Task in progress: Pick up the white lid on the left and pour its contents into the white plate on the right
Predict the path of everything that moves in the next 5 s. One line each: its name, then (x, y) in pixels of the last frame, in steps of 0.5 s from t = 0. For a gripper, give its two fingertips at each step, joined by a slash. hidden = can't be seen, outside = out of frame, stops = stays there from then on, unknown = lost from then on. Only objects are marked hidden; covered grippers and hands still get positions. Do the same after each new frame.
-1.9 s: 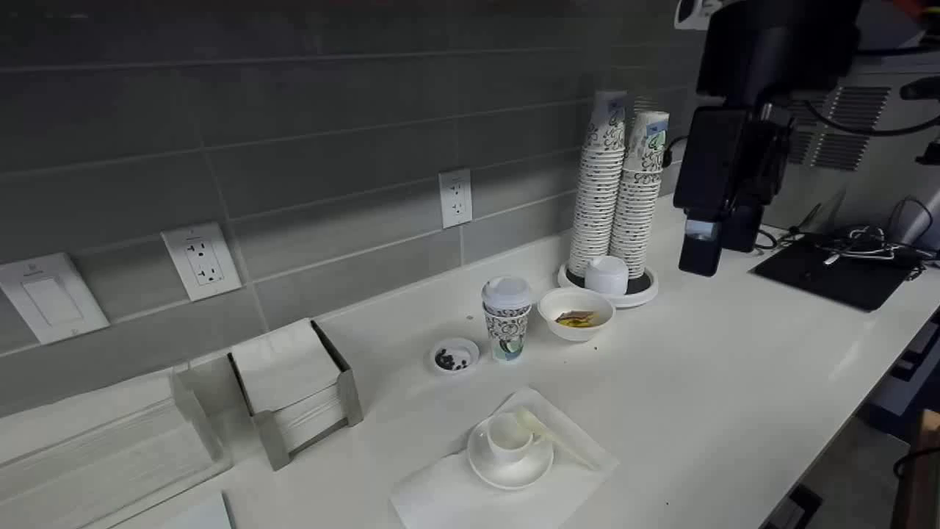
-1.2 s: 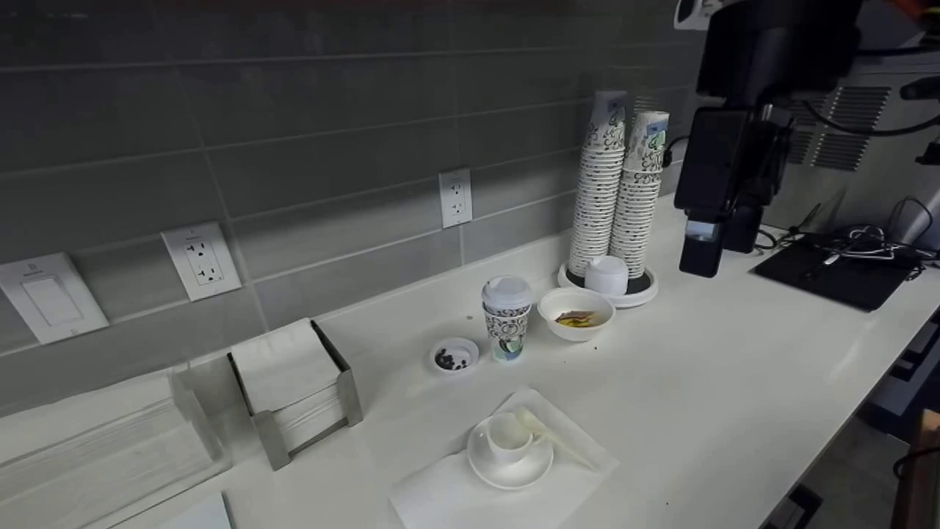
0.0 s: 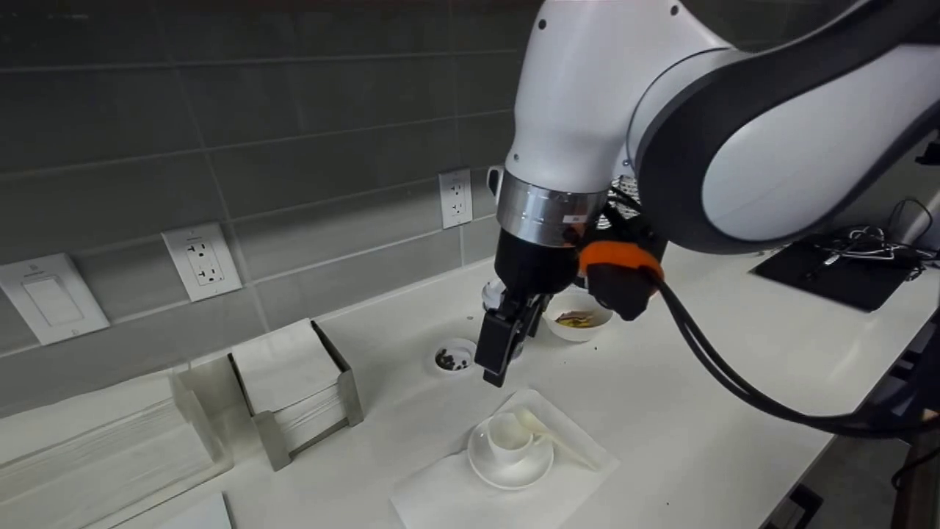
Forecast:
gripper: (525, 332)/(493, 377) (494, 317)/(461, 358) (491, 320)/(458, 360) (492, 318)/(458, 357) (498, 337)/(464, 375) (477, 357)/(444, 396) (456, 351)/(425, 388) (448, 356)/(429, 379) (441, 364)/(435, 371) (443, 360)/(437, 368) (449, 360)/(441, 370)

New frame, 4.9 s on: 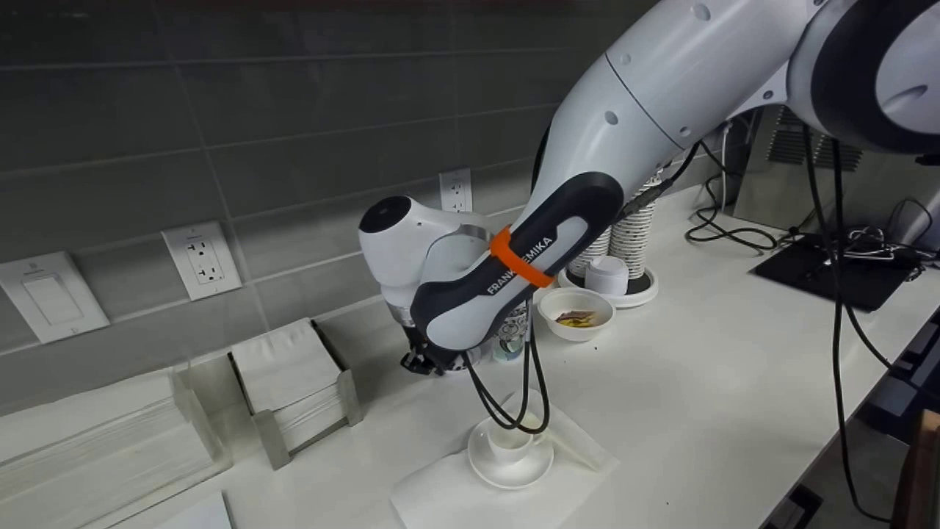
white plastic lid: (455, 356) (455, 356) (455, 356) (455, 356) (454, 353) (469, 342) (511, 328) (540, 311) (553, 296) (563, 286) (571, 284)
small dark pieces: hidden hidden hidden hidden (449, 357) (463, 347) (504, 333) (533, 316) (547, 300) (557, 291) (566, 290)
gripper: (448, 359)/(439, 371) (449, 365)/(445, 370) (447, 366)/(446, 368) (444, 367)/(443, 368) (434, 365)/(433, 367) (448, 351)/(447, 353) (494, 336)/(493, 337) (520, 321)/(518, 323) (535, 289)/(534, 291) (540, 284)/(539, 285) (560, 276)/(559, 276)

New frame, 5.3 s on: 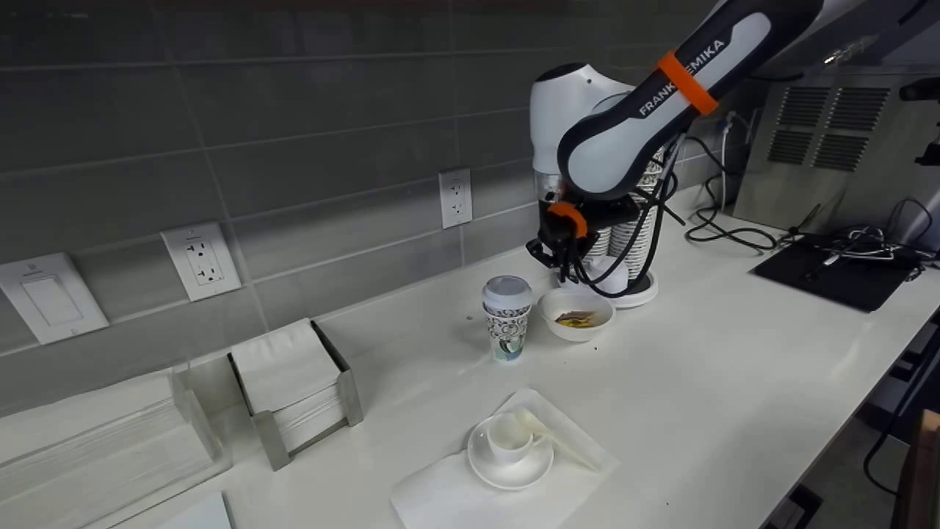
white plastic lid: (576, 285) (574, 292) (568, 295) (560, 291) (554, 287) (549, 285) (547, 284) (549, 286) (555, 281) (564, 272) (564, 270)
small dark pieces: (571, 291) (573, 296) (566, 299) (560, 295) (554, 292) (549, 290) (548, 291) (551, 295) (556, 291) (565, 282) (567, 284)
gripper: (564, 277)/(563, 278) (560, 287)/(558, 287) (551, 290)/(549, 290) (546, 279)/(545, 279) (540, 278)/(539, 277) (540, 265)/(538, 264) (541, 266)/(540, 265) (542, 269)/(541, 268) (548, 265)/(547, 264) (561, 252)/(560, 251) (562, 255)/(561, 254)

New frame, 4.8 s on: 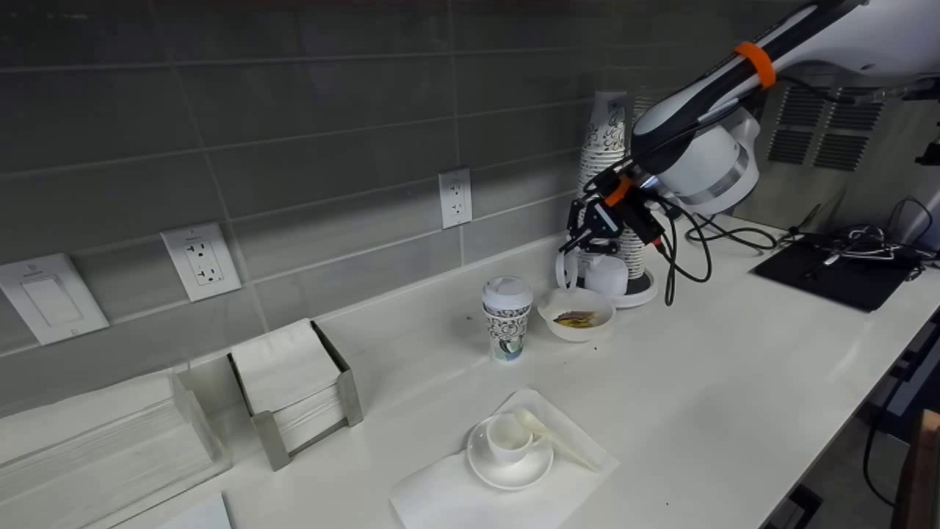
white plastic lid: (567, 269) (561, 270) (560, 270) (555, 262) (554, 258) (555, 258) (563, 258) (582, 262) (607, 273) (633, 283) (659, 293)
small dark pieces: (568, 281) (564, 290) (567, 304) (566, 314) stops
gripper: (564, 253)/(563, 252) (562, 253)/(561, 251) (564, 254)/(563, 253) (562, 245)/(561, 244) (560, 243)/(560, 241) (561, 244)/(561, 243) (568, 238)/(567, 237) (582, 240)/(582, 239) (606, 255)/(605, 254) (628, 267)/(626, 267) (644, 277)/(643, 277)

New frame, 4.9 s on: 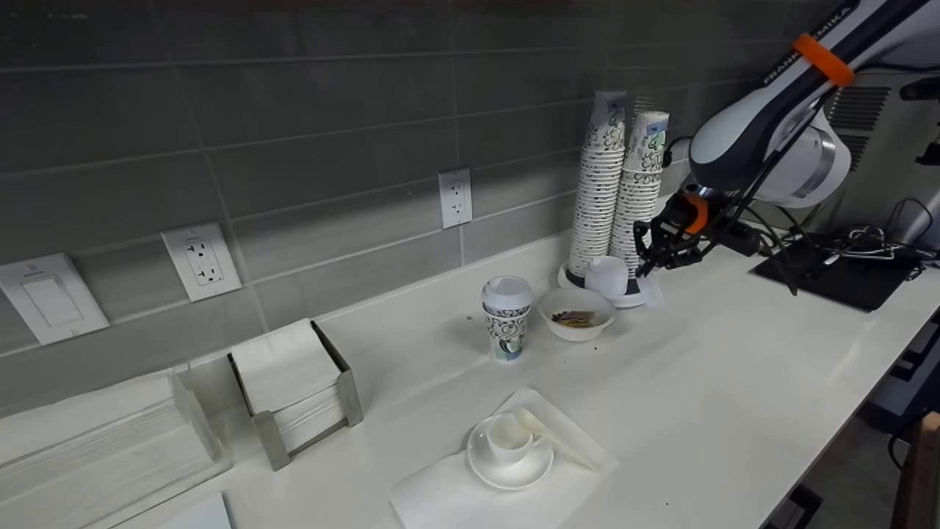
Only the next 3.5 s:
white plastic lid: (651, 289) (683, 303) (715, 317) (744, 324) (735, 318) (719, 312) (710, 309) (709, 309)
gripper: (640, 276)/(639, 275) (662, 287)/(661, 287) (700, 306)/(699, 306) (729, 316)/(728, 316) (718, 313)/(716, 314) (697, 306)/(672, 309) (698, 289)/(655, 290) (718, 273)/(672, 277)

